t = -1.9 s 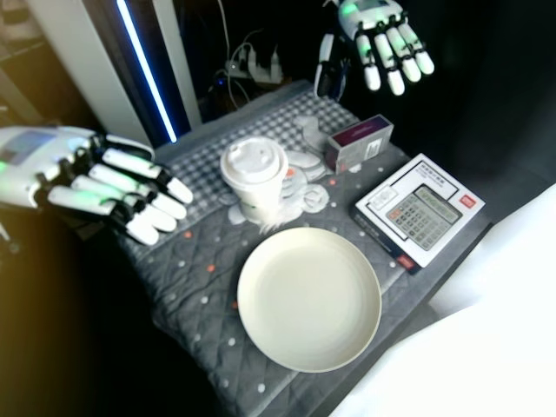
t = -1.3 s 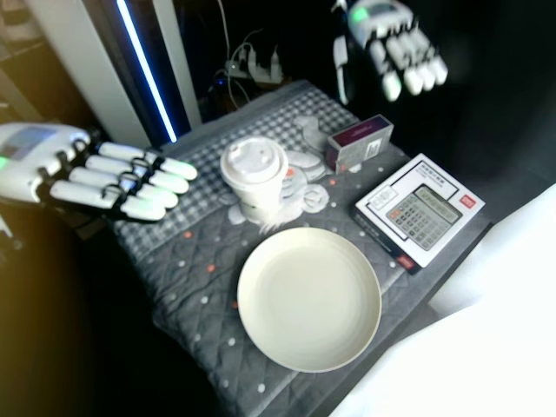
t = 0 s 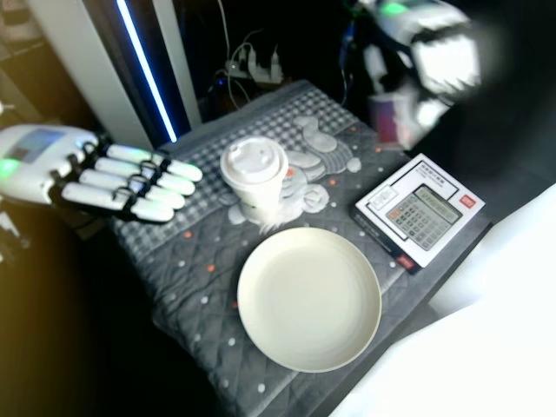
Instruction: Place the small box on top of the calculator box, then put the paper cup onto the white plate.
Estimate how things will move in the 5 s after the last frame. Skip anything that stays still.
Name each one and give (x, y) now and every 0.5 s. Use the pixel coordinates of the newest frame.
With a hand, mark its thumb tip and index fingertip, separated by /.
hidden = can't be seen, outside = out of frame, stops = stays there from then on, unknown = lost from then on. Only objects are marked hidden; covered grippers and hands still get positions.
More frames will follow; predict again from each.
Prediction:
small purple box: (404, 114) (416, 154) (420, 172) (420, 176) stops
left robot hand: (155, 162)/(199, 175) (162, 169)/(202, 184) (164, 169)/(203, 181) (163, 163)/(202, 172) (162, 158)/(202, 163) (196, 160)/(237, 152) (216, 160)/(244, 172) (215, 158)/(243, 163) (222, 156)/(262, 134) (236, 155)/(278, 134) (243, 157)/(288, 142)
right robot hand: (382, 99)/(425, 122) (397, 143)/(437, 162) (390, 146)/(429, 158) (370, 121)/(408, 125) (349, 96)/(387, 91) (351, 96)/(395, 90) (349, 100)/(394, 97) (350, 105)/(394, 105) stops

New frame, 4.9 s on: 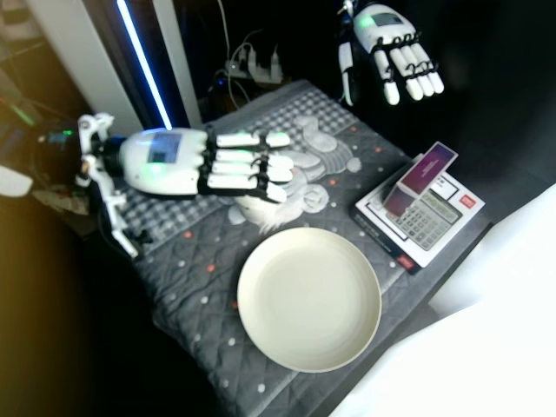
white paper cup with lid: (256, 180) (256, 180) (256, 184) (257, 194) (257, 210) (257, 230) (261, 244) (267, 252) (273, 261) (278, 265) (282, 269)
round white plate: (309, 300) (309, 300) (311, 301) (315, 305) (319, 308) stops
left robot hand: (243, 156)/(288, 140) (243, 159)/(290, 152) (243, 163)/(292, 162) (243, 168)/(295, 166) (243, 180)/(297, 179) (242, 197)/(298, 199) (243, 208)/(303, 217) (248, 219)/(311, 238) (253, 229)/(319, 259) (257, 234)/(325, 268) (261, 238)/(330, 275)
right robot hand: (349, 104)/(394, 103) (351, 104)/(396, 104) (353, 104)/(397, 104) (353, 105)/(398, 105) (354, 106)/(398, 106) (352, 108)/(397, 109) (349, 110)/(395, 114) (343, 112)/(389, 118) (337, 114)/(383, 122) (335, 116)/(380, 124) (334, 117)/(377, 127)

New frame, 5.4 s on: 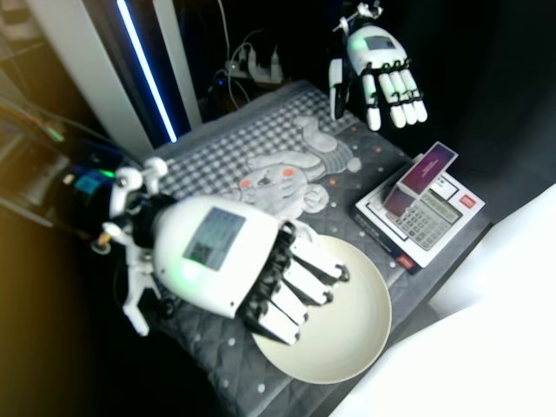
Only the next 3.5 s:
white paper cup with lid: (286, 272) (291, 282) (298, 293) (307, 296) (316, 298) (330, 309) (337, 315) (337, 315)
left robot hand: (265, 242)/(334, 280) (268, 249)/(339, 298) (271, 257)/(347, 319) (279, 257)/(378, 309) (283, 259)/(375, 302) (286, 262)/(372, 308) (277, 230)/(355, 261) (261, 195)/(325, 203)
right robot hand: (334, 118)/(374, 129) (334, 118)/(377, 128) (334, 118)/(380, 128) (335, 118)/(379, 128) (337, 119)/(380, 128) (336, 118)/(380, 127) (340, 113)/(387, 118) (347, 106)/(397, 105)

